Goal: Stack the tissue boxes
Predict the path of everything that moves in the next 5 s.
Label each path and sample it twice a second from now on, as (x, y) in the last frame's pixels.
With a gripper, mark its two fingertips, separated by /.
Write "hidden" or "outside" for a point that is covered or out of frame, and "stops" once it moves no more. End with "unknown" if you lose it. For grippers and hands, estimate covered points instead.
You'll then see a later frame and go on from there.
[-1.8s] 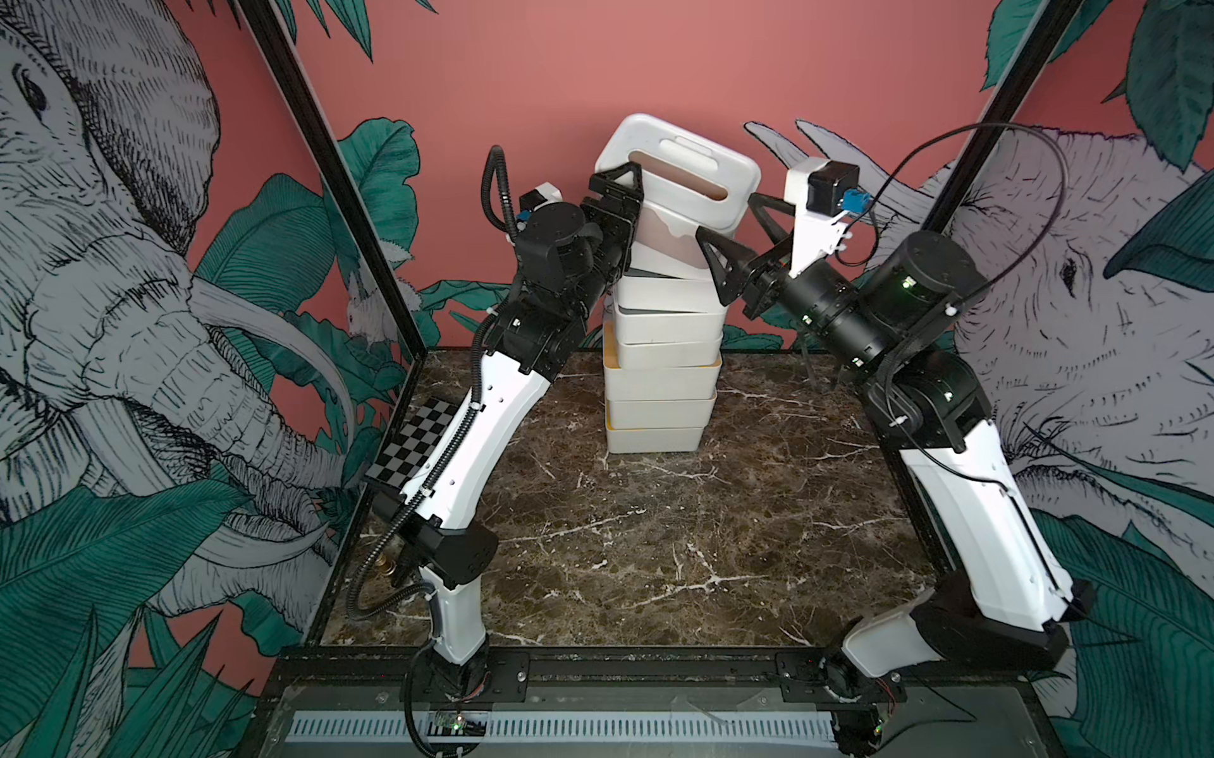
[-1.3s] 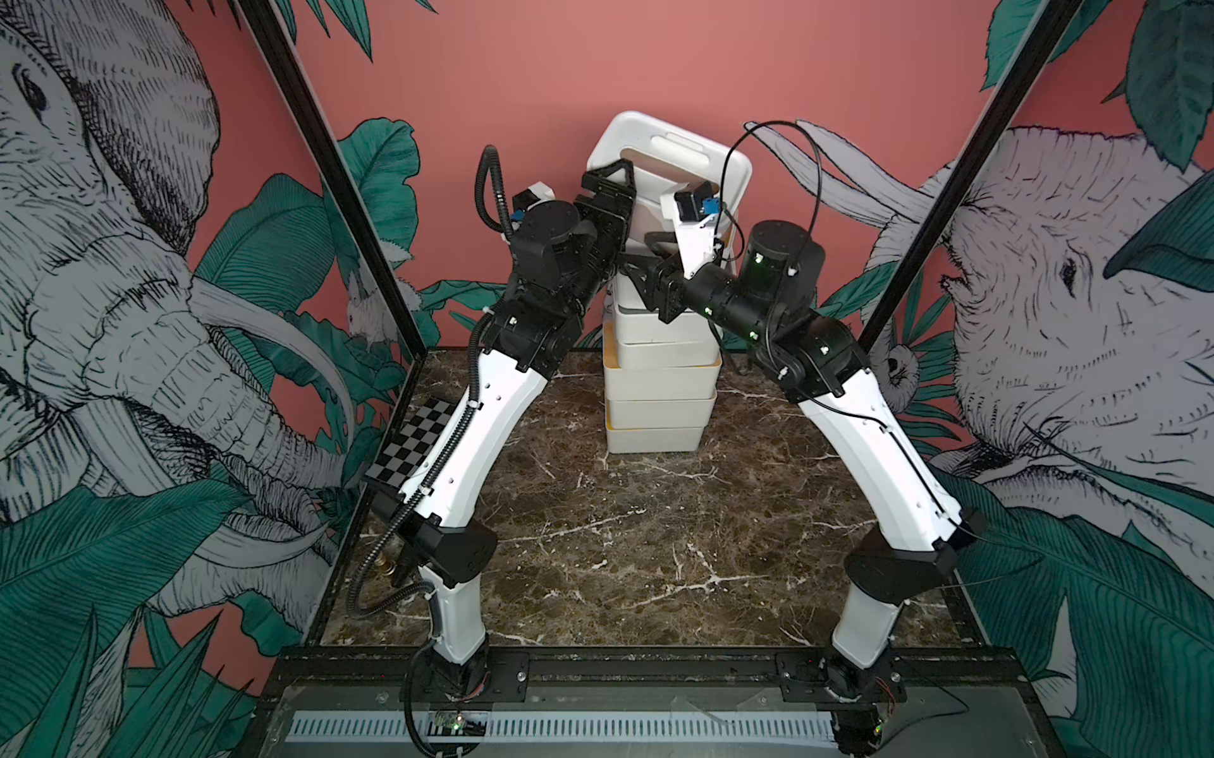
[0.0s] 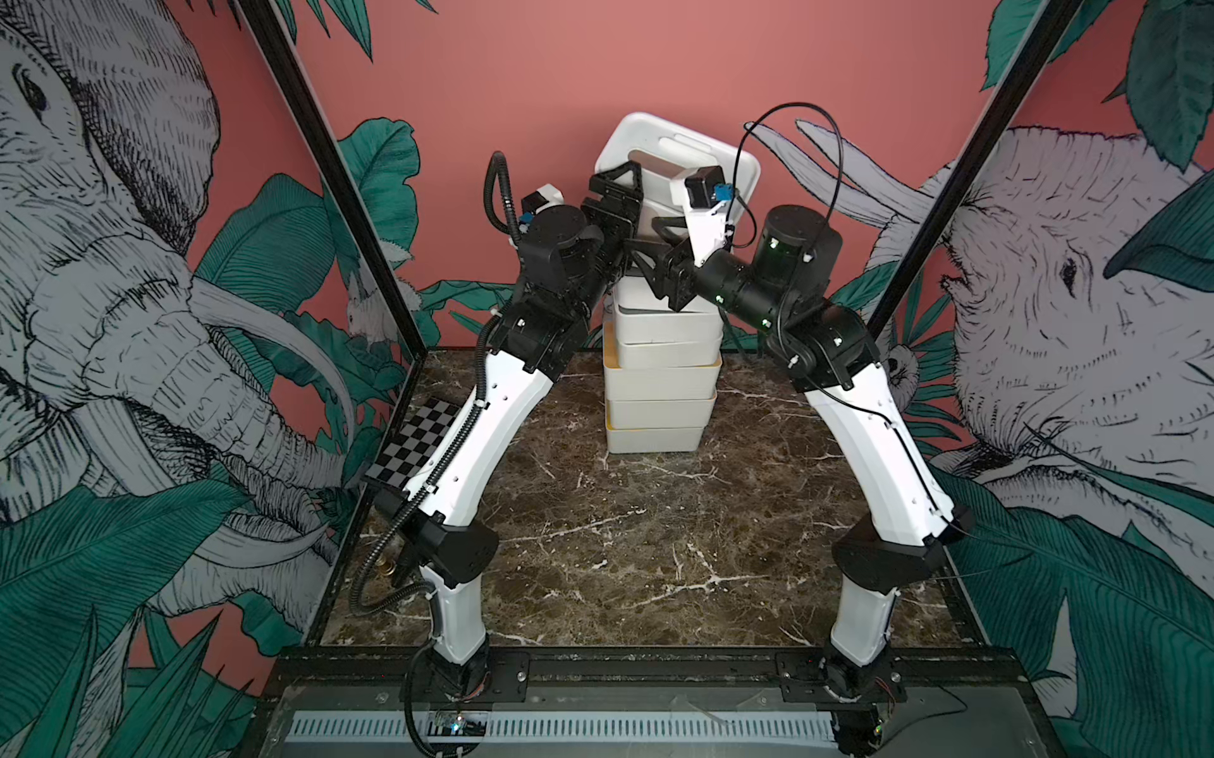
robot's left gripper: (629, 215)/(637, 165) (628, 214)/(636, 164) (628, 213)/(636, 163) (627, 211)/(636, 161) (635, 206)/(645, 149) (634, 219)/(646, 164) (635, 223)/(648, 167) (636, 217)/(650, 160) (644, 220)/(659, 164) (635, 234)/(651, 180) (605, 232)/(619, 177)
robot's right gripper: (630, 242)/(656, 223) (652, 237)/(675, 217) (655, 218)/(667, 208) (645, 222)/(655, 216) (640, 211)/(651, 205) (642, 200)/(655, 195) (644, 197)/(658, 191) (646, 191)/(662, 186) (628, 217)/(643, 210) (626, 207)/(643, 199) (625, 210)/(641, 200)

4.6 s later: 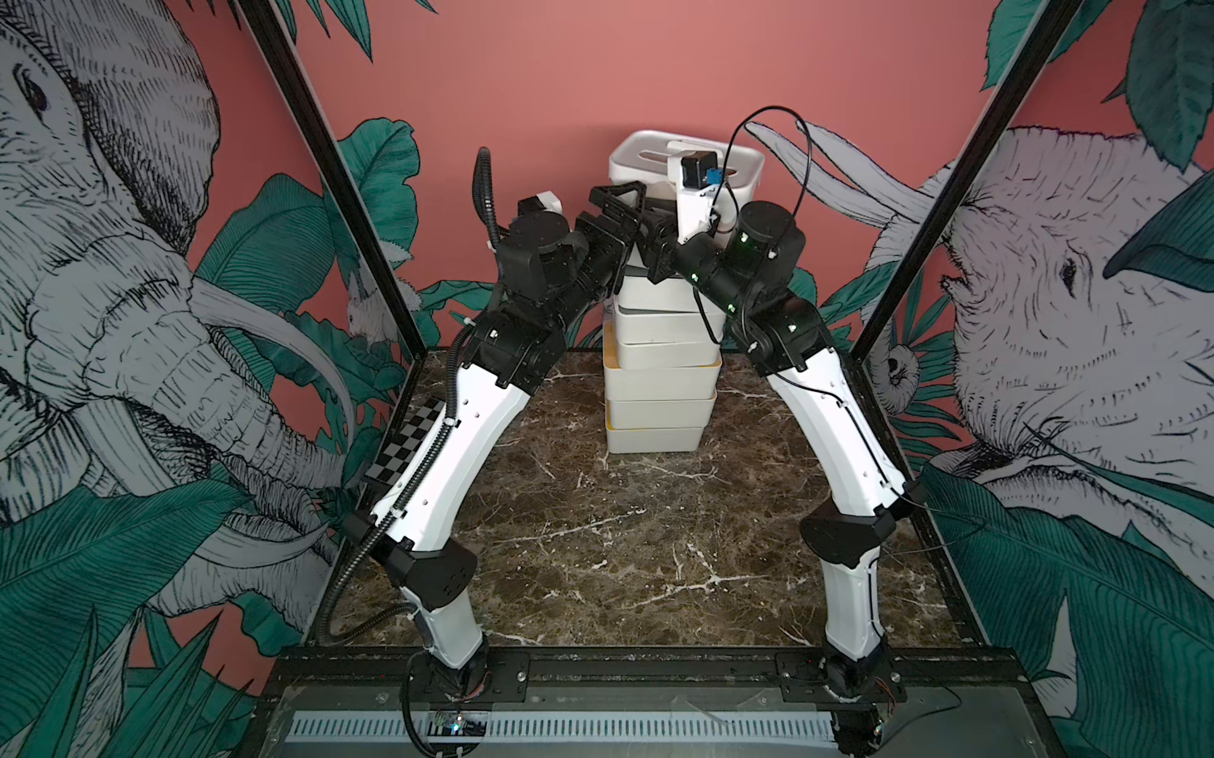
robot's left gripper: (627, 240)/(643, 186) (600, 236)/(617, 182) (550, 245)/(577, 199) (499, 269)/(546, 240) (501, 300)/(549, 275) (487, 310)/(534, 284) (486, 313)/(536, 289) (461, 347)/(525, 341) (451, 444)/(501, 435) (456, 432)/(503, 426) (458, 425)/(507, 420)
robot's right gripper: (626, 209)/(643, 202) (622, 212)/(638, 202) (594, 238)/(610, 223) (694, 252)/(716, 241) (688, 254)/(709, 246) (707, 236)/(729, 230) (695, 255)/(721, 246) (795, 302)/(862, 289) (803, 435)/(858, 442) (801, 451)/(850, 459) (788, 456)/(836, 461)

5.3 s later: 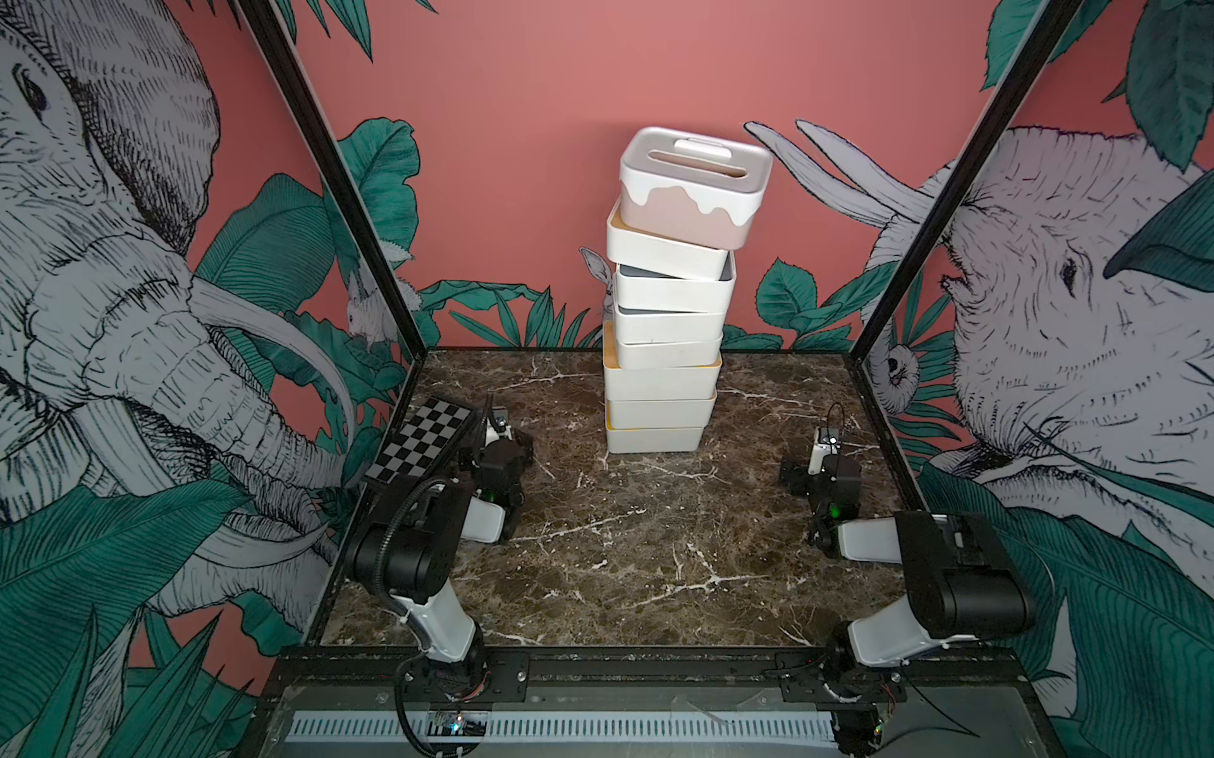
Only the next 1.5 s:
robot's left gripper: (467, 435)/(513, 432) (466, 414)/(512, 410) (444, 432)/(493, 427) (457, 457)/(503, 455)

